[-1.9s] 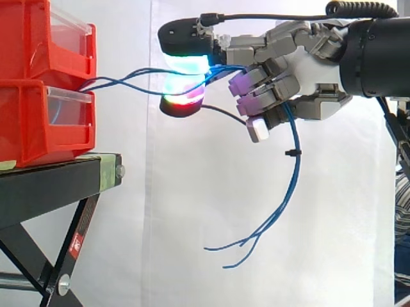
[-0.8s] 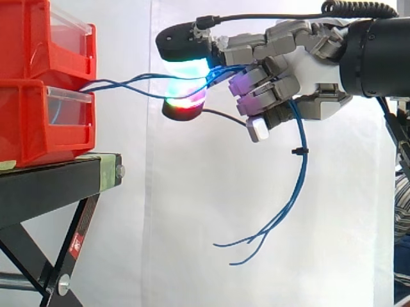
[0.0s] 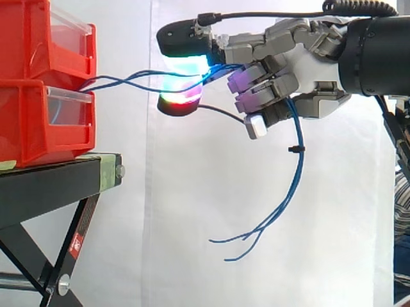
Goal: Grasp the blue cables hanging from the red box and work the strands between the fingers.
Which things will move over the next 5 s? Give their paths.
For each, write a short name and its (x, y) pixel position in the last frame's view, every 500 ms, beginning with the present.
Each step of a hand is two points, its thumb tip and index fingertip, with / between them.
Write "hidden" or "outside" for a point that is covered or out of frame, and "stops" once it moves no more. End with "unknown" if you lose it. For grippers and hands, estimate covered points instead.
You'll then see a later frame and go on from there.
five-fingered robot hand: (172, 58)/(179, 89) (171, 52)/(181, 88) (172, 55)/(180, 89) (175, 71)/(176, 94) (177, 73)/(172, 95) (187, 63)/(168, 91) (180, 61)/(173, 89) (174, 59)/(177, 86) (170, 59)/(176, 85) (163, 68)/(170, 91) (165, 75)/(174, 96)

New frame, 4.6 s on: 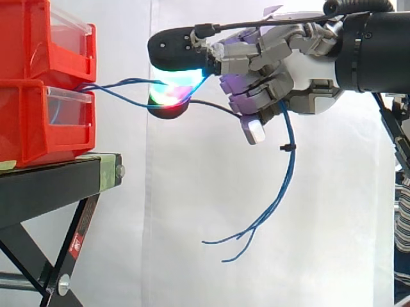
blue cable bundle: (213, 132) (213, 133) (214, 133) (216, 132) (218, 130) (220, 128) (218, 128) (217, 130) (214, 129) (218, 126) (223, 128)
five-fingered robot hand: (161, 70)/(168, 92) (166, 76)/(175, 97) (171, 82)/(181, 103) (173, 83)/(184, 103) (174, 80)/(184, 100) (174, 78)/(184, 97) (173, 58)/(181, 94) (173, 63)/(182, 94) (168, 66)/(180, 94) (169, 79)/(176, 98) (170, 84)/(175, 101)

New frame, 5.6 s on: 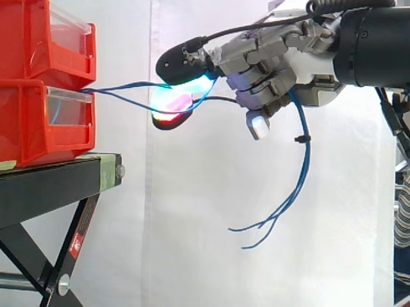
blue cable bundle: (224, 130) (223, 123) (221, 125) (218, 127) (217, 126) (214, 125) (214, 118) (216, 113) (216, 111) (212, 117) (213, 117)
five-fingered robot hand: (173, 84)/(170, 104) (175, 75)/(168, 103) (172, 71)/(169, 102) (168, 73)/(171, 100) (168, 73)/(173, 99) (167, 67)/(172, 98) (161, 56)/(167, 87) (157, 51)/(163, 81) (155, 49)/(162, 82) (155, 45)/(164, 89) (155, 51)/(163, 88)

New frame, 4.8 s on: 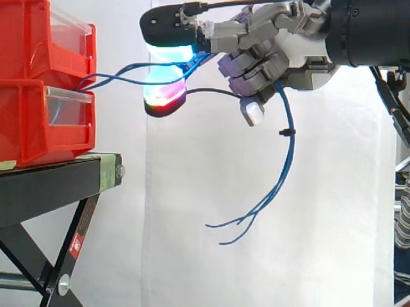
blue cable bundle: (212, 117) (214, 117) (217, 114) (211, 111) (207, 109) (206, 110) (205, 111) (209, 111) (209, 111) (207, 110) (205, 110)
five-fingered robot hand: (154, 47)/(163, 88) (156, 54)/(163, 87) (155, 52)/(158, 80) (149, 42)/(146, 69) (146, 34)/(139, 63) (144, 30)/(139, 64) (143, 26)/(138, 64) (147, 36)/(140, 65) (148, 38)/(141, 65) (146, 35)/(140, 64) (145, 32)/(139, 63)

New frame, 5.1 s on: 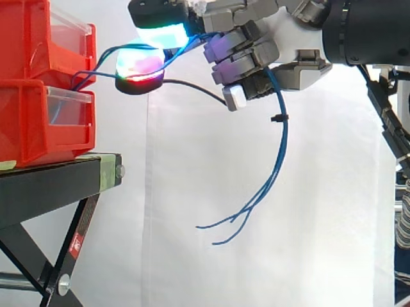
five-fingered robot hand: (145, 31)/(139, 63) (144, 31)/(140, 63) (144, 31)/(142, 62) (143, 30)/(143, 60) (143, 31)/(144, 56) (146, 38)/(143, 59) (156, 29)/(142, 57) (149, 11)/(143, 55) (150, 9)/(149, 58) (154, 12)/(156, 61) (157, 15)/(160, 64)

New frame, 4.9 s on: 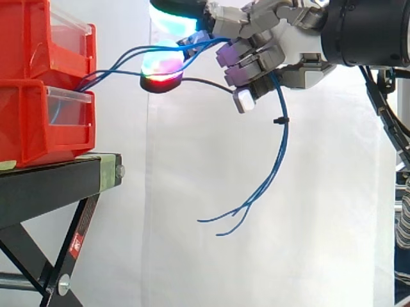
five-fingered robot hand: (158, 15)/(161, 64) (150, 17)/(156, 62) (144, 16)/(150, 60) (138, 12)/(142, 55) (133, 15)/(136, 49) (140, 27)/(137, 52) (143, 30)/(133, 57) (146, 33)/(130, 61) (143, 24)/(131, 58) (139, 12)/(134, 54) (135, 13)/(136, 51)

